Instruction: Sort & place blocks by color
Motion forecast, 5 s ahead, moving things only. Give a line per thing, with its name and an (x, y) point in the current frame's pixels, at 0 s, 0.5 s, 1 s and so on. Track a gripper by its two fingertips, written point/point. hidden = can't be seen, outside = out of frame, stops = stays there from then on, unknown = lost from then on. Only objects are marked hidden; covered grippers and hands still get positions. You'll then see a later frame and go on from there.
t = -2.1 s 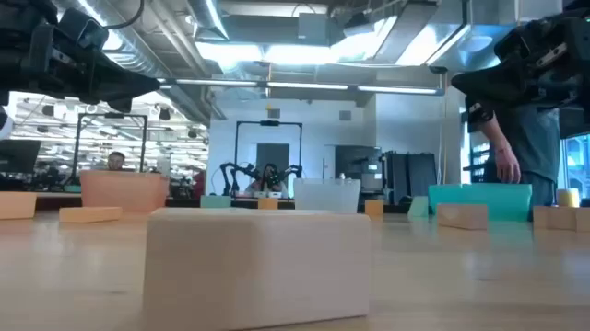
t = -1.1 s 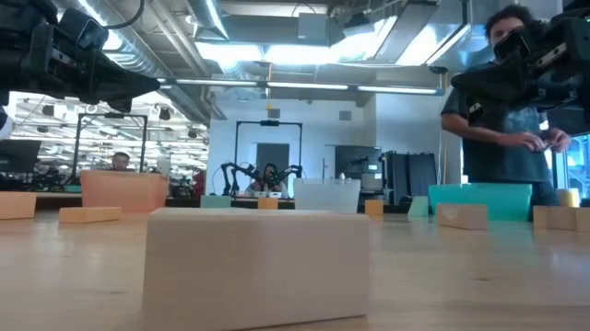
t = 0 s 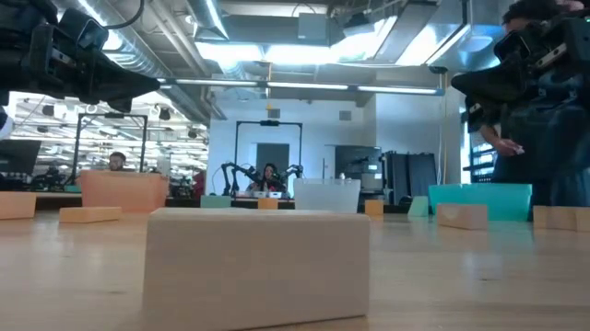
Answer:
robot's left gripper: (156, 84)/(156, 84) (156, 84)/(156, 84) (154, 46)/(154, 46) (172, 44)/(172, 44) (159, 63)/(159, 63) (156, 70)/(156, 70) (161, 78)/(161, 78) (174, 79)/(174, 79) (174, 87)/(174, 87) (169, 85)/(174, 83) (150, 101)/(177, 91)

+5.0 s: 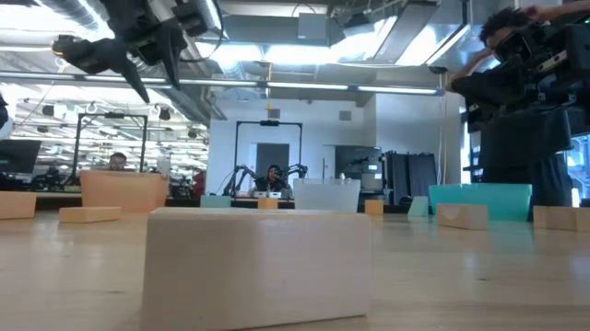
flat orange block: (90, 214) (90, 214) (90, 214) (90, 214) (88, 214) (88, 214) (88, 214) (91, 213) (110, 193) (140, 139) (143, 139)
robot's left gripper: (150, 101)/(177, 91) (111, 129)/(146, 126) (92, 154)/(128, 157) (80, 199)/(118, 199) (69, 220)/(107, 220) (72, 225)/(110, 224) (72, 225)/(109, 224) (81, 224)/(102, 224) (120, 197)/(136, 197) (148, 140)/(161, 142) (138, 140)/(149, 144)

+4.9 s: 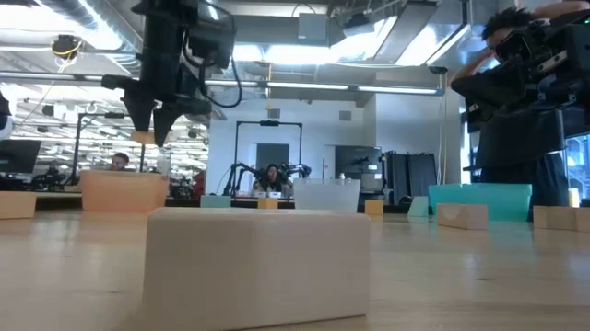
flat orange block: (146, 138) (134, 143) (140, 165) hidden hidden hidden hidden hidden hidden hidden hidden
robot's left gripper: (145, 141)/(156, 145) (132, 145)/(144, 150) (133, 172)/(147, 176) (134, 173)/(148, 177) (165, 137)/(178, 138) (183, 113)/(192, 111) (189, 102)/(196, 98) (188, 100)/(194, 96) stops
robot's right gripper: (451, 86)/(451, 87) (451, 86)/(451, 87) (451, 86)/(451, 87) (451, 86)/(451, 87) (451, 85)/(451, 86) (451, 88)/(451, 88) (459, 86)/(459, 87) (452, 86)/(446, 96) (486, 151)/(469, 156) (485, 194)/(468, 197) (477, 214)/(461, 214)

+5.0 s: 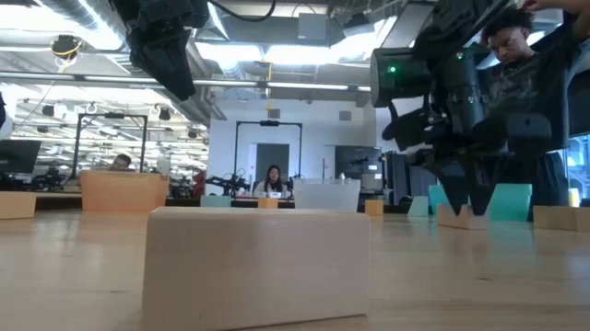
natural wooden block: (462, 216) (461, 216) (379, 166) (332, 159) (324, 176) hidden hidden hidden hidden hidden hidden
robot's right gripper: (477, 214)/(461, 214) (474, 223)/(468, 223) (385, 173)/(383, 172) (319, 147)/(319, 147) (324, 183)/(325, 182) (325, 180)/(326, 179) (356, 90)/(358, 95) (443, 51)/(445, 58) (447, 89)/(445, 97) (385, 119)/(380, 124) (343, 133)/(337, 137)

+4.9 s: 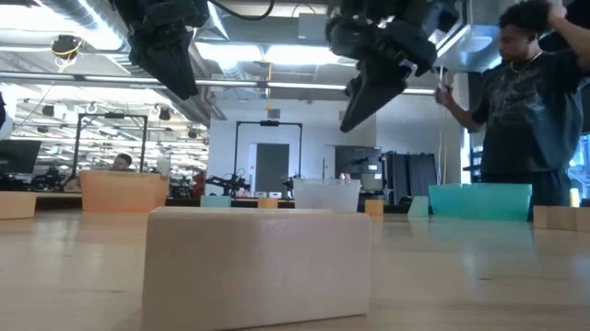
flat green block: hidden hidden hidden hidden hidden hidden hidden (358, 183) (405, 151) (450, 138) (464, 158)
robot's right gripper: (349, 126)/(343, 131) (326, 180)/(319, 182) (324, 210)/(317, 211) (325, 209)/(317, 211) (329, 219)/(323, 220) (322, 228)/(319, 227) (319, 195)/(318, 195) (375, 180)/(373, 177) (421, 150)/(418, 144) (459, 131)/(462, 126) (471, 172)/(476, 167)

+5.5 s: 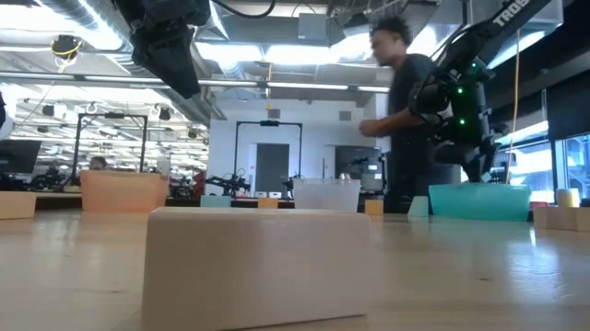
natural wooden arch block: (563, 218) (563, 218) (563, 218) (563, 218) (563, 218) (563, 218) (563, 218) (563, 218) (488, 184) (412, 151) (352, 124)
robot's right gripper: (476, 184)/(483, 179) (470, 186)/(482, 178) (415, 159)/(426, 159) (467, 155)/(472, 157) (463, 141)/(458, 149) (533, 179)/(533, 172) (571, 206)/(571, 194) (559, 231)/(558, 222) (526, 223)/(527, 221) (390, 137)/(394, 138) (337, 141)/(340, 142)

